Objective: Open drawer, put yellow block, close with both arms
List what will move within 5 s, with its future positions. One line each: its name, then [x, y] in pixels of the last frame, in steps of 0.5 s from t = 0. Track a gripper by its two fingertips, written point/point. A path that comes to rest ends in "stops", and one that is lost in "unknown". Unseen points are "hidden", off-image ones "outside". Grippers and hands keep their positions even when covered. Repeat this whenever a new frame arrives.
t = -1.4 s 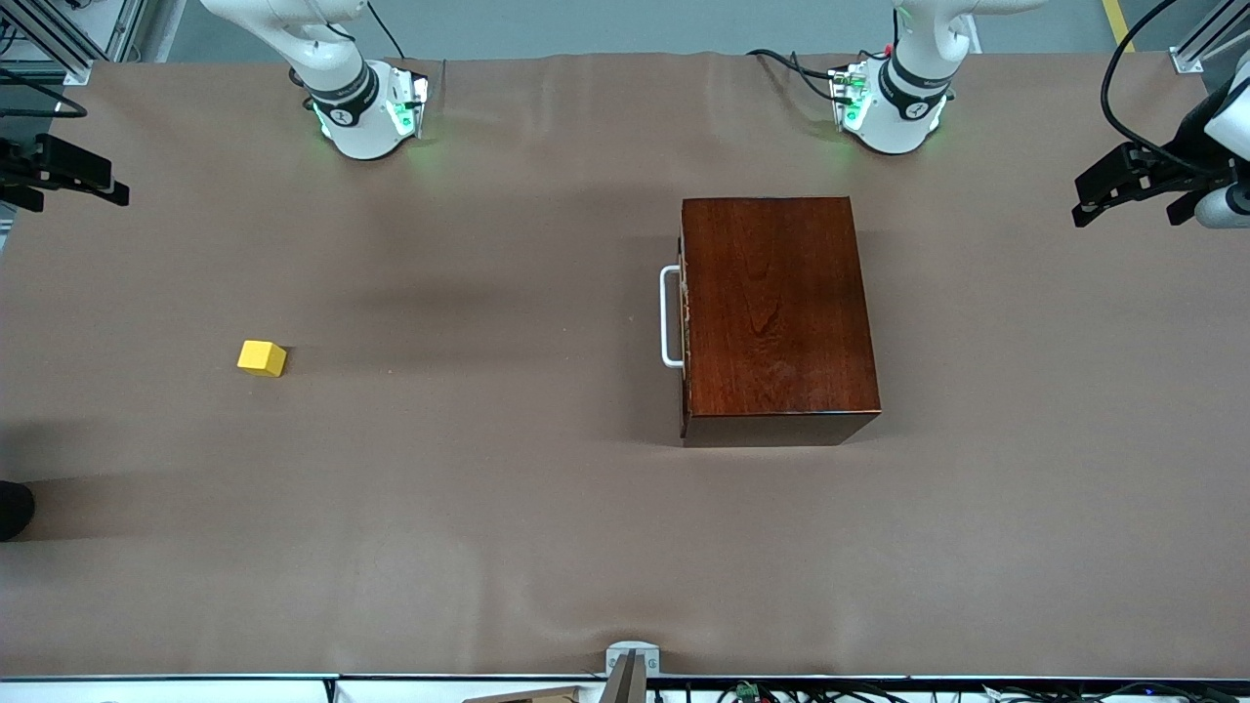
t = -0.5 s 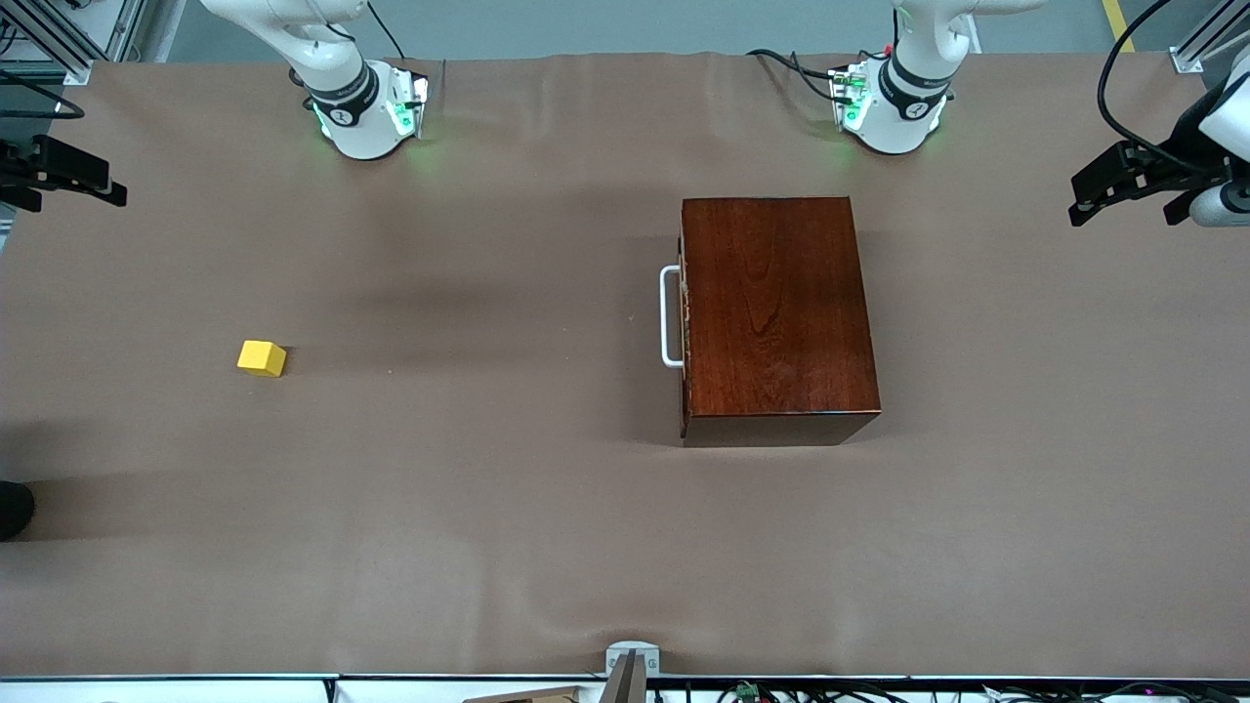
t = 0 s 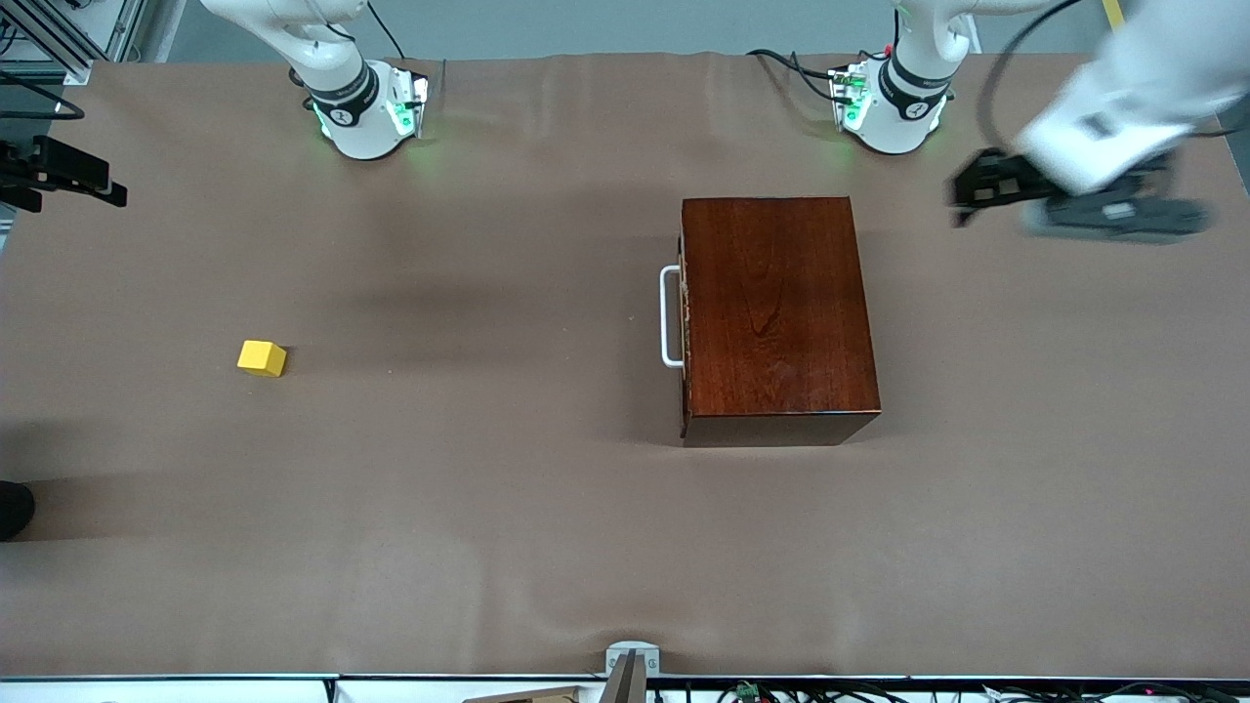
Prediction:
wooden drawer with white handle: [762, 320] [762, 320] [762, 320] [762, 320] [762, 320] [762, 320] [760, 320] [746, 320] [708, 320] [682, 320] [676, 320]
robot's left gripper: [959, 222]/[1043, 228] [754, 261]/[829, 264] [636, 298]/[702, 295] [606, 320]/[662, 311] [609, 322]/[661, 310] [622, 321]/[672, 308] [614, 330]/[664, 316] [597, 336]/[648, 319] [561, 335]/[613, 320] [522, 328]/[576, 315] [527, 335]/[583, 318]
robot's right gripper: [44, 203]/[123, 198] [45, 204]/[123, 198] [45, 204]/[124, 198] [46, 205]/[125, 200] [47, 205]/[125, 200] [47, 206]/[125, 200] [47, 206]/[125, 200] [49, 207]/[127, 202] [53, 213]/[130, 208] [34, 222]/[114, 221] [35, 245]/[113, 247]

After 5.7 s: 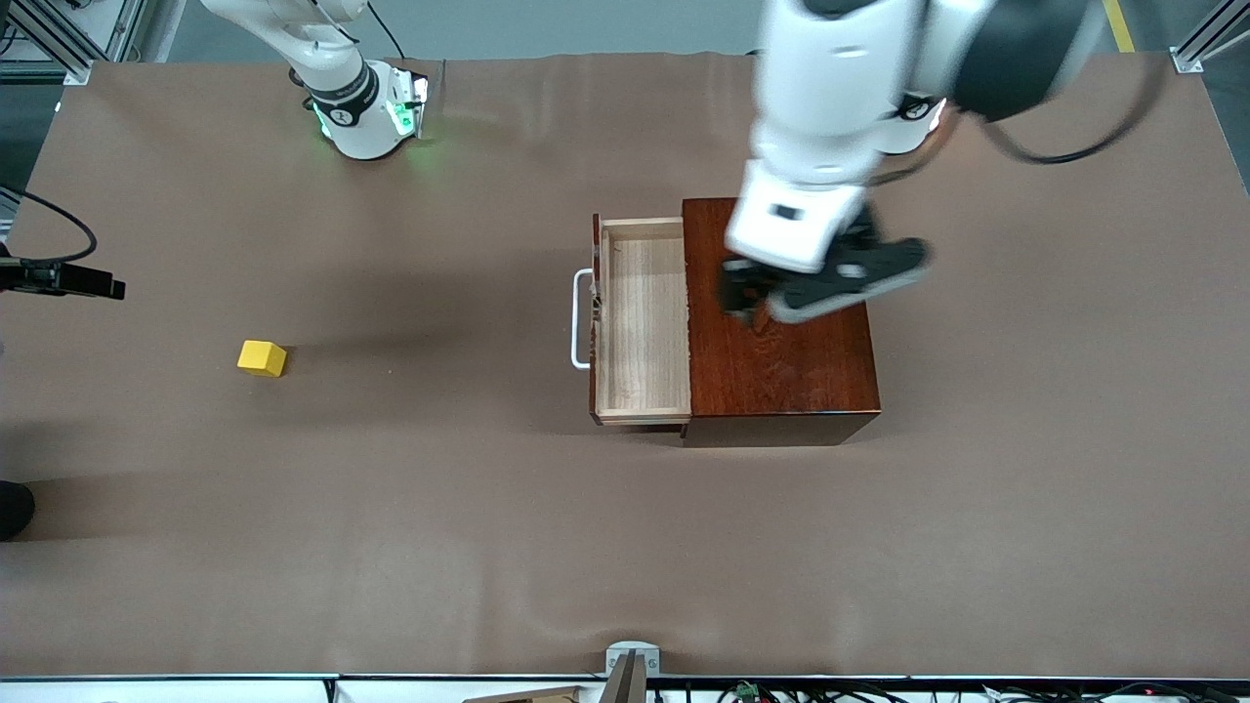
yellow block: [262, 357] [262, 357] [262, 357] [262, 357] [262, 357] [262, 357] [262, 357] [262, 357] [258, 348] [278, 328] [317, 305]
robot's left gripper: [745, 323]/[823, 297] [949, 328]/[1036, 301] [1093, 269]/[1191, 252] [1117, 224]/[1211, 211] stops
robot's right gripper: [47, 286]/[120, 291] [87, 309]/[154, 319] [126, 327]/[187, 336] [169, 340]/[225, 349] [190, 346]/[244, 354] [209, 352]/[260, 358] [222, 354]/[271, 360] [235, 357]/[275, 361] [244, 349]/[273, 352] [238, 328]/[267, 331] [292, 301]/[321, 310]

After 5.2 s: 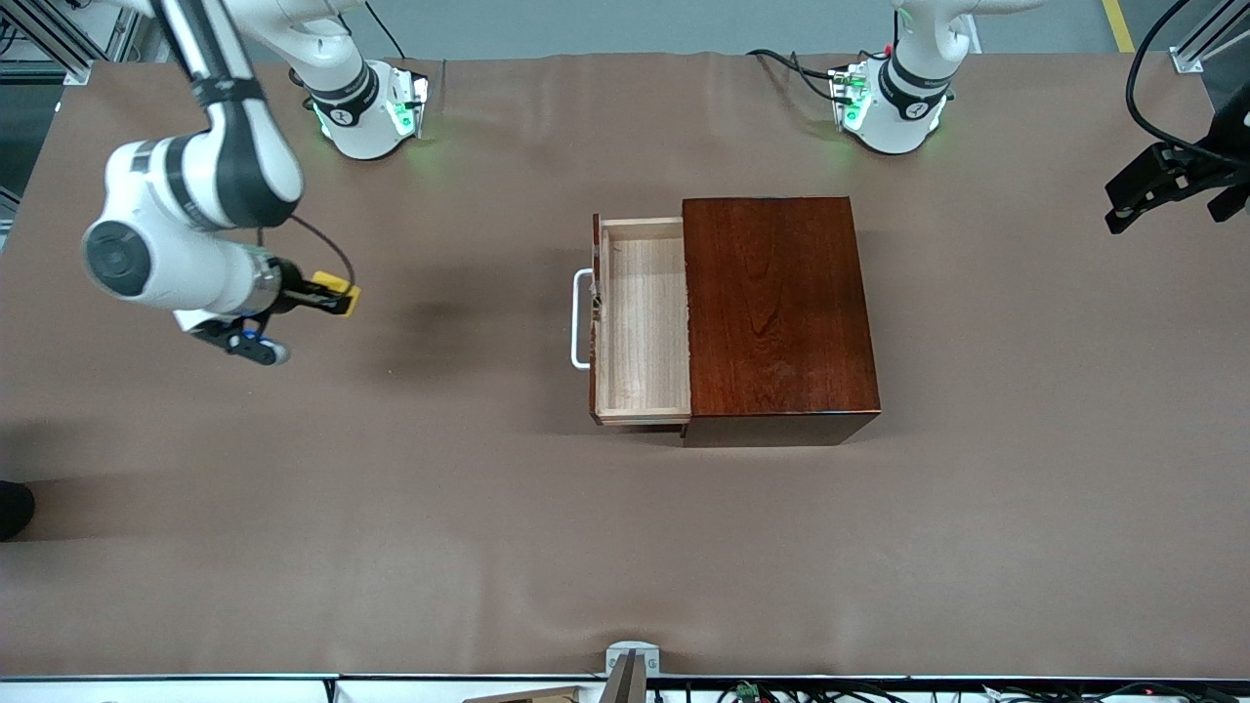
yellow block: [334, 295] [416, 264] [495, 237] [557, 232] [609, 246] [624, 271] [633, 286] stops
robot's left gripper: [1114, 227]/[1210, 215] [1116, 228]/[1212, 216] [1113, 228]/[1209, 216] [1111, 227]/[1207, 215] [1111, 225]/[1206, 214] [1111, 225]/[1207, 213] [1104, 224]/[1200, 214] [1091, 224]/[1187, 214] [1082, 223]/[1178, 215] [1075, 223]/[1171, 216] [989, 247]/[1076, 236]
robot's right gripper: [320, 288]/[349, 299] [403, 257]/[430, 275] [480, 230]/[503, 253] [542, 222]/[559, 250] [604, 236]/[616, 266] [622, 265]/[631, 296] [630, 275]/[638, 304] [629, 277]/[638, 311] [613, 261]/[625, 316] [546, 260]/[564, 321] [443, 255]/[478, 312]

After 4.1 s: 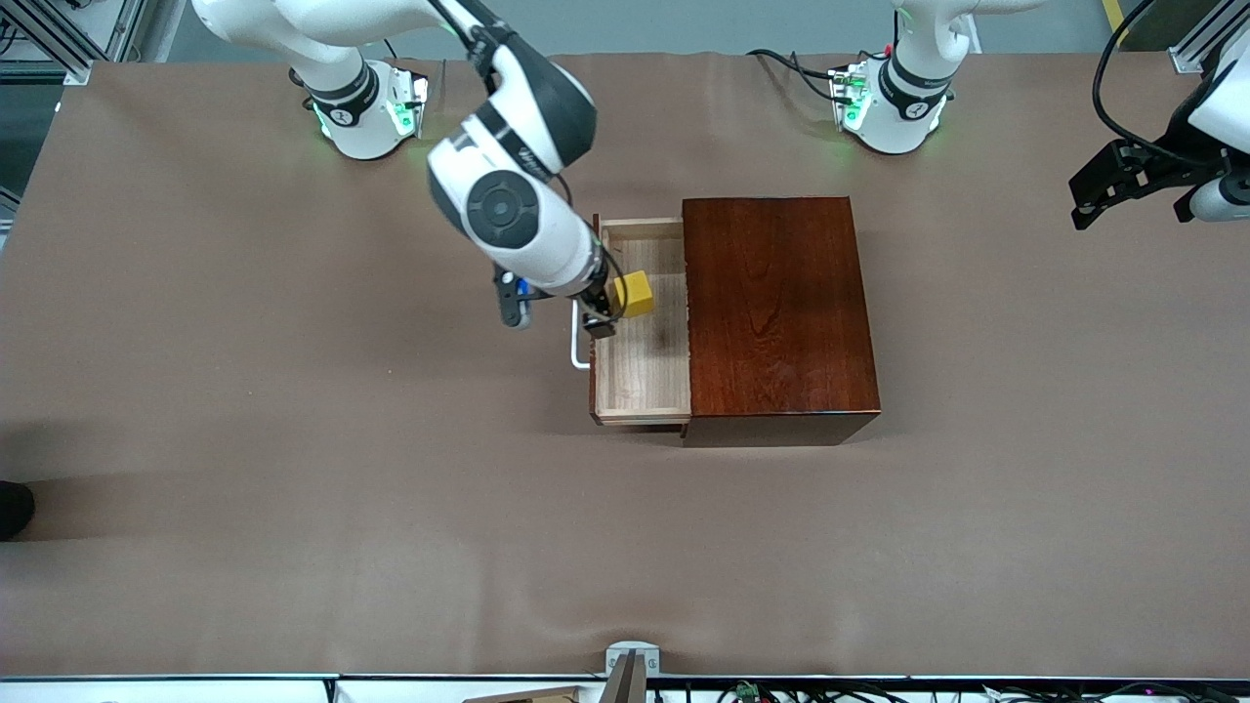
wooden drawer with white handle: [676, 320] [676, 320] [676, 320] [676, 320] [676, 320] [676, 320] [676, 320] [679, 320] [698, 320] [754, 320] [762, 320]
robot's left gripper: [1080, 223]/[1175, 215] [1064, 226]/[1158, 219] [954, 257]/[1039, 246] [776, 284]/[851, 268] [637, 301]/[702, 279] [556, 328]/[612, 302] [506, 329]/[551, 298] [511, 340]/[549, 307] [557, 346]/[588, 306] [628, 354]/[650, 306] [633, 363]/[655, 313]
robot's right gripper: [599, 261]/[610, 319] [521, 258]/[542, 319] [417, 250]/[456, 306] [314, 234]/[367, 281] [210, 228]/[276, 257] [155, 211]/[229, 221] [117, 219]/[194, 215] [68, 225]/[153, 219] [60, 207]/[146, 201] stops

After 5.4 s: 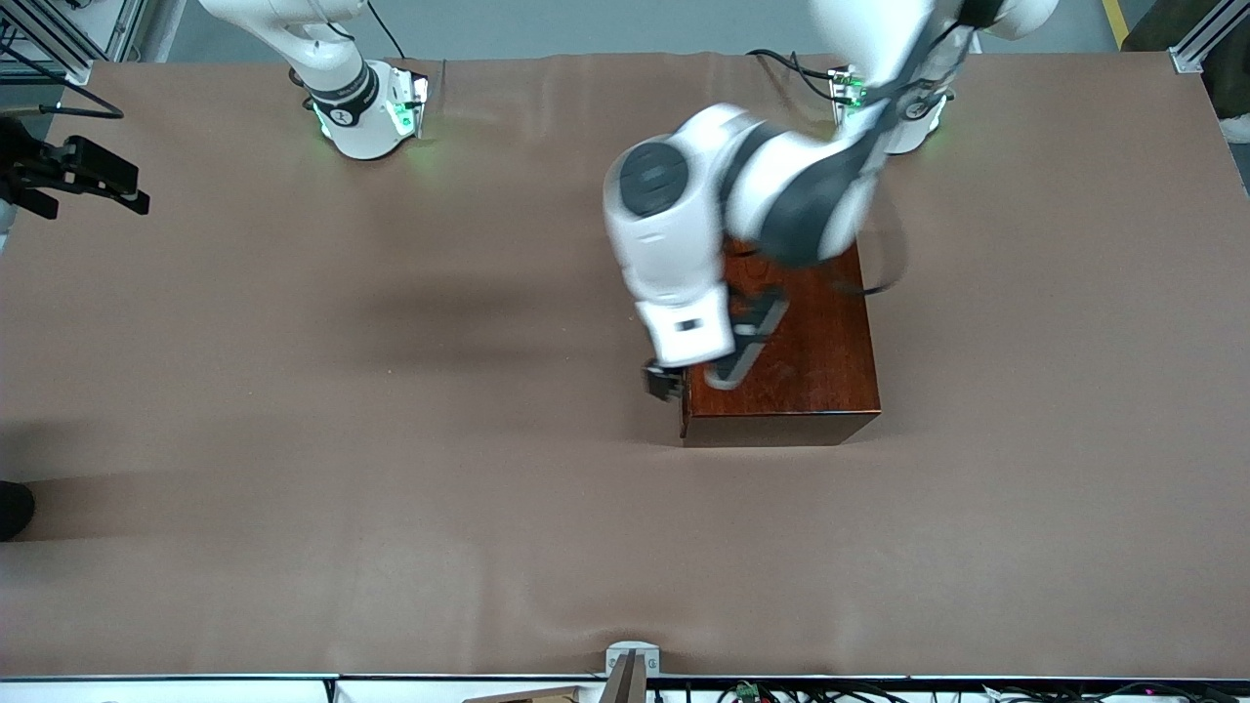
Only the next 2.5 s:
robot's left gripper: [679, 393]/[715, 340] [903, 376]/[956, 320] [1045, 331]/[1120, 291] [1093, 233]/[1183, 220] [1067, 188]/[1155, 186] [1062, 192]/[1149, 195]

